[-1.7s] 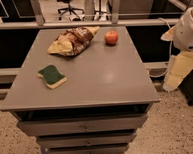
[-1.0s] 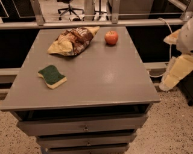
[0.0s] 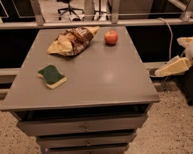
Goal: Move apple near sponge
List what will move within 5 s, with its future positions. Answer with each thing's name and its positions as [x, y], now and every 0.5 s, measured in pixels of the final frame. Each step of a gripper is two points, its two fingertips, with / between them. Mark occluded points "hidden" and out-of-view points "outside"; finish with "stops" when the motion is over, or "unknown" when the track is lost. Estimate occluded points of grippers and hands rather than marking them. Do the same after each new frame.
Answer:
robot gripper: [157, 73]/[178, 40] [152, 72]/[174, 42] [147, 68]/[169, 42] [141, 62]/[163, 38] [135, 55]/[156, 32] [127, 53]/[147, 31] [121, 51]/[140, 31] [116, 49]/[134, 30] [112, 49]/[129, 30] [107, 49]/[124, 30] [104, 46]/[116, 31]

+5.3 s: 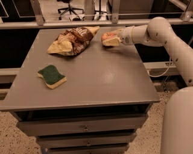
red apple: [108, 39] [110, 37] [111, 38] [108, 42] [103, 47] [91, 52] [82, 56] [77, 60] [74, 63] [72, 63] [70, 64]
robot gripper: [103, 43]/[109, 33] [106, 41]/[111, 31] [107, 42]/[111, 31] [105, 46]/[109, 35] [101, 51]/[104, 40] [88, 57]/[91, 44] [79, 60]/[82, 48] [74, 65]/[76, 52] [71, 68]/[73, 54] [70, 68]/[71, 55] [68, 69]/[69, 56]

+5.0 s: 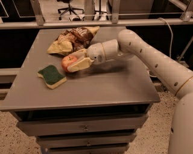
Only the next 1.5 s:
robot gripper: [68, 69]/[69, 56] [71, 72]/[70, 53] [79, 73]/[77, 49] [83, 72]/[83, 47]

